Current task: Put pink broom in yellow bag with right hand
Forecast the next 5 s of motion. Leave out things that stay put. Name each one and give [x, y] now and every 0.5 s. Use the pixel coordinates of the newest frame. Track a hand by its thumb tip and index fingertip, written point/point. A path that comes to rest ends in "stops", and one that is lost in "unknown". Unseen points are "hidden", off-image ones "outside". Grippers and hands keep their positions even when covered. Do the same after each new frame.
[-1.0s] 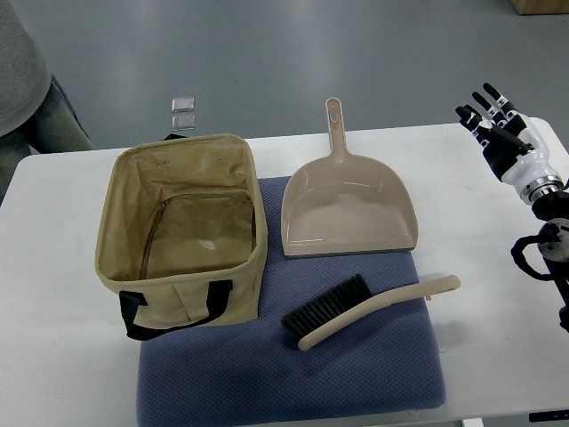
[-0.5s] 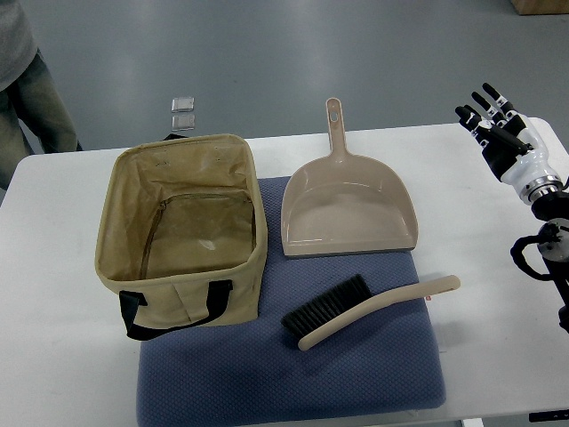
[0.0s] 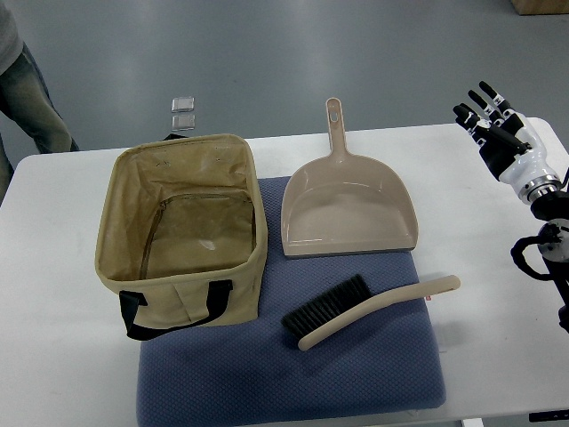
pink broom with black bristles: [359, 310] [359, 310] [359, 310] [359, 310] [359, 310] [359, 310] [359, 310] [359, 310] [359, 310] [359, 308] [359, 298]
white and black robot hand: [456, 109]/[458, 119] [455, 106]/[454, 115] [455, 105]/[454, 113] [456, 104]/[454, 111] [445, 118]/[447, 112] [418, 179]/[408, 140] [407, 254]/[368, 197] [410, 287]/[371, 249] [412, 305]/[375, 282] [411, 298]/[382, 280] [412, 280]/[392, 266]

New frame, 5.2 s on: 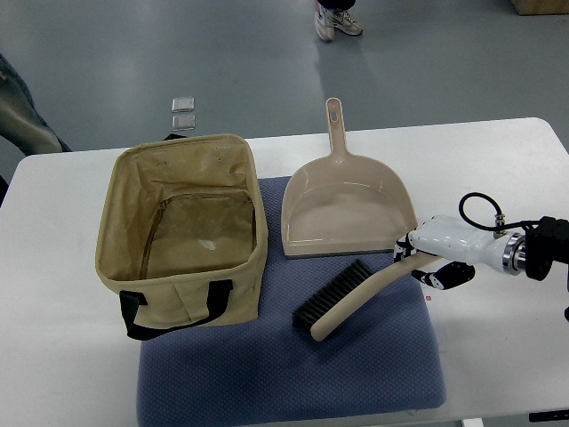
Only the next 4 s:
pink broom with black bristles: [359, 294] [375, 218] [362, 102] [281, 110] [223, 172] [197, 206] [186, 224] stops
white and black robot hand: [413, 273]/[396, 260] [428, 198]/[414, 186] [420, 84]/[407, 68] [339, 74]/[322, 60] [273, 124]/[253, 114] [280, 129]/[235, 81] [352, 93]/[340, 28] [413, 83]/[429, 42] [451, 103]/[461, 94]

